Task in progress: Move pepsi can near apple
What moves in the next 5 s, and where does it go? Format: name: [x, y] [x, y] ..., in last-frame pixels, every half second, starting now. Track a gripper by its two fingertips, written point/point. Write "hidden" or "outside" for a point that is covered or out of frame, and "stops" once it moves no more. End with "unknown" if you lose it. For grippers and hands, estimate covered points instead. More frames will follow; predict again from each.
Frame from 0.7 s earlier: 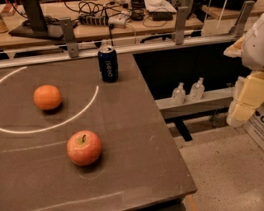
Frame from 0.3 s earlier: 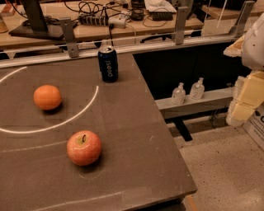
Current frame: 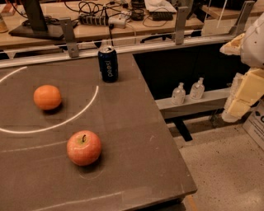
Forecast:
robot gripper: [221, 50]/[227, 120] [200, 47]/[200, 106] [184, 41]/[180, 95] [170, 35]/[164, 85] [162, 39]/[157, 76] [156, 47]/[153, 68] [150, 56]/[150, 60] [149, 55]/[149, 60] [148, 55]/[147, 60] [147, 53]/[145, 63] [147, 47]/[143, 73]

